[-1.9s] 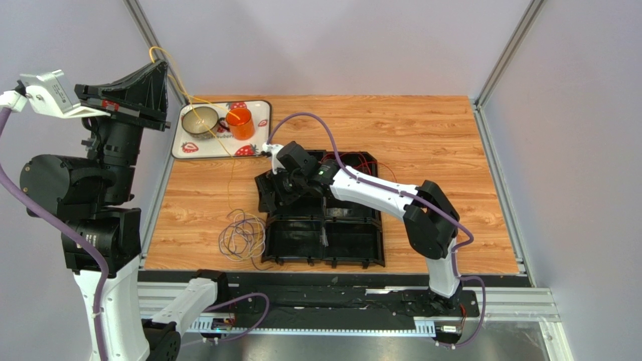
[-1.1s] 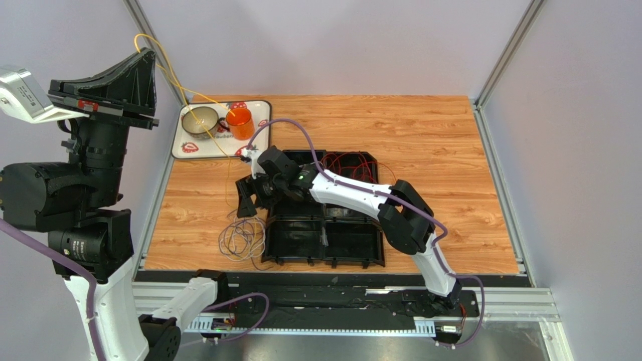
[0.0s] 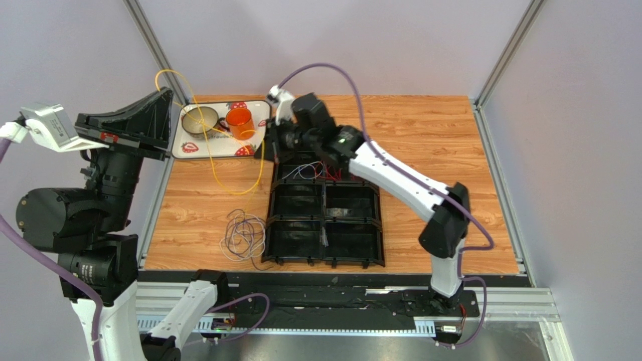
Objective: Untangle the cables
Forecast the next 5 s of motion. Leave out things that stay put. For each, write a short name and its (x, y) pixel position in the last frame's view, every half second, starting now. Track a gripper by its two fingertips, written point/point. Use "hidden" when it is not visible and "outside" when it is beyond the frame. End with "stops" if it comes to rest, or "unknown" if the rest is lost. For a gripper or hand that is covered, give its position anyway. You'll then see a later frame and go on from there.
yellow cable: (213, 134) (248, 142) (280, 159) (288, 171) (291, 176) (295, 180) (298, 188) (296, 196) (296, 200) stops
robot's left gripper: (169, 86)/(169, 86) (205, 110)/(205, 110) (244, 141)/(244, 141) (274, 152)/(274, 152) (278, 152)/(278, 152) (291, 156)/(291, 156) (293, 170)/(293, 170) (289, 185)/(289, 185) (276, 191)/(286, 191) (260, 199)/(271, 197) (266, 203)/(277, 202)
robot's right gripper: (256, 155)/(256, 155) (280, 118)/(280, 118) (295, 111)/(295, 111) (300, 137)/(300, 137) (301, 142)/(301, 142) (307, 158)/(307, 158) (311, 169)/(311, 169) (305, 186)/(305, 186) (309, 192)/(309, 192) (307, 192)/(311, 190) (311, 189)/(324, 182)

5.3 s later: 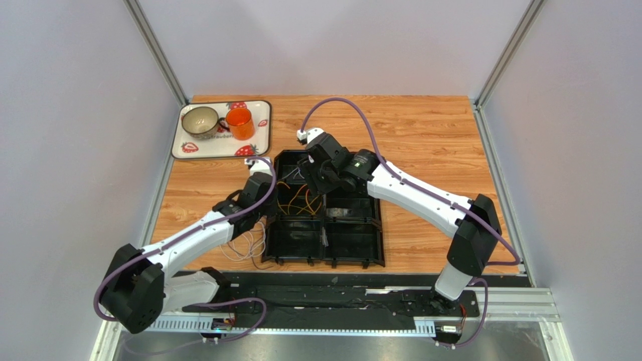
blue cable: (244, 231) (249, 220) (252, 209) (252, 209) (252, 209) (252, 209) (252, 209) (252, 209) (251, 212) stops
robot's left gripper: (274, 200)/(276, 200) (271, 181)/(271, 181) (251, 163)/(251, 163) (256, 168)/(256, 168) (258, 168)/(258, 168) (259, 168)/(259, 168) (258, 170)/(258, 170) (256, 171)/(256, 171) (264, 174)/(264, 174) (259, 165)/(259, 165) (237, 164)/(237, 164)
robot's right gripper: (311, 188)/(325, 181) (314, 194)/(328, 187) (311, 195)/(325, 187) (278, 210)/(292, 203) (264, 209)/(276, 203) (260, 205)/(270, 200) (266, 204)/(266, 204) (271, 200)/(271, 200) (277, 197)/(277, 197) (287, 199)/(287, 199) (295, 202)/(295, 202)

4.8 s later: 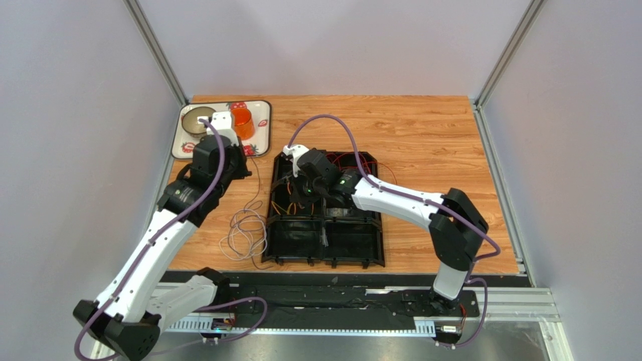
blue cable: (248, 209) (244, 214) (242, 217) (237, 215) (231, 215) (231, 215) (231, 215) (230, 212) (226, 202) (219, 179) (245, 157)
robot's left gripper: (244, 157)/(244, 157) (232, 188)/(232, 188) (230, 197)/(230, 197) (217, 196)/(217, 196) (203, 198)/(203, 198) (204, 198)/(204, 198) (204, 198)/(204, 198) (205, 198)/(205, 198) (200, 200)/(217, 196) stops
robot's right gripper: (292, 199)/(292, 199) (301, 208)/(301, 208) (296, 204)/(309, 197) (270, 213)/(284, 202) (253, 221)/(266, 211) (251, 220)/(261, 213) (256, 221)/(259, 218) (256, 217)/(256, 217) (237, 185)/(237, 185) (226, 157)/(226, 157) (249, 120)/(249, 120)

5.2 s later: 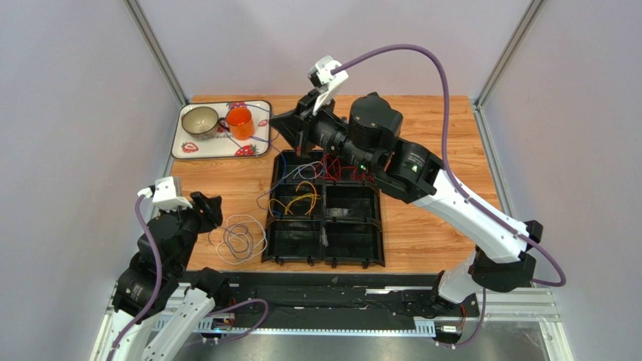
blue cable: (267, 150) (305, 155) (338, 161) (349, 161) (349, 166) (349, 193) (347, 199) (345, 205) stops
robot's left gripper: (201, 199)/(219, 196) (203, 199)/(221, 195) (205, 198)/(222, 195) (206, 198)/(223, 195) (207, 198)/(223, 195) (207, 198)/(223, 195) (207, 198)/(223, 195) (207, 198)/(223, 195) (207, 198)/(223, 195) (225, 199)/(239, 197) (238, 225)/(250, 220)
robot's right gripper: (272, 119)/(272, 119) (319, 133)/(319, 133) (352, 141)/(352, 141) (362, 138)/(362, 138) (363, 141)/(363, 141) (358, 180)/(358, 180) (357, 193)/(357, 193) (353, 204)/(353, 204) (354, 196)/(365, 192) (353, 192)/(366, 189) (356, 202)/(368, 198)

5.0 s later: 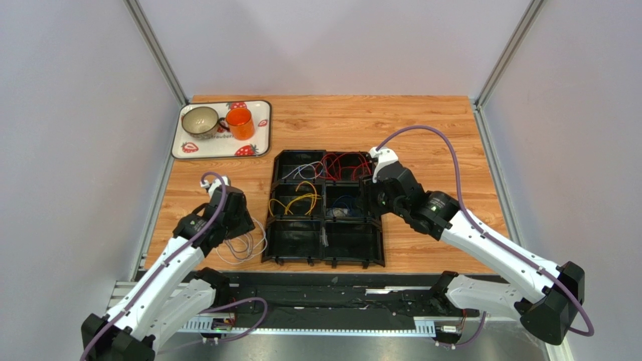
blue cable: (237, 239) (237, 239) (236, 233) (232, 219) (229, 195) (243, 187) (272, 204) (286, 224) (293, 231) (295, 236) (296, 238)
robot's left gripper: (239, 227)/(251, 223) (243, 235)/(254, 230) (250, 231)/(250, 231) (235, 196)/(235, 196) (219, 174)/(219, 174) (243, 171)/(243, 171) (270, 192)/(270, 192) (283, 206)/(283, 206) (293, 221)/(293, 221) (293, 226)/(293, 226) (289, 231)/(307, 232)

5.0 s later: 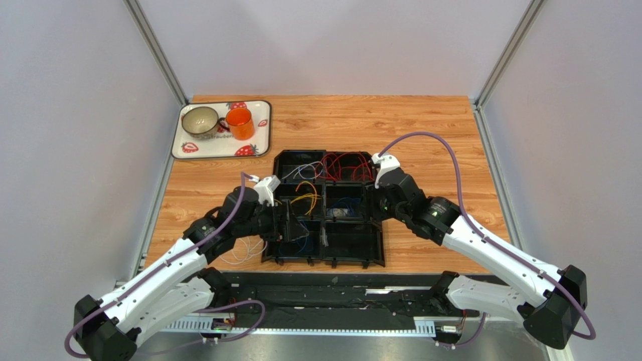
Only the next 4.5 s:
robot's left gripper: (289, 231)/(307, 232) (249, 210)/(274, 208) (238, 241)/(263, 233) (249, 239)/(267, 234) (257, 238)/(267, 235) (262, 236)/(264, 236) (261, 234)/(261, 234) (253, 202)/(253, 202) (232, 217)/(250, 211) (244, 218)/(259, 212)

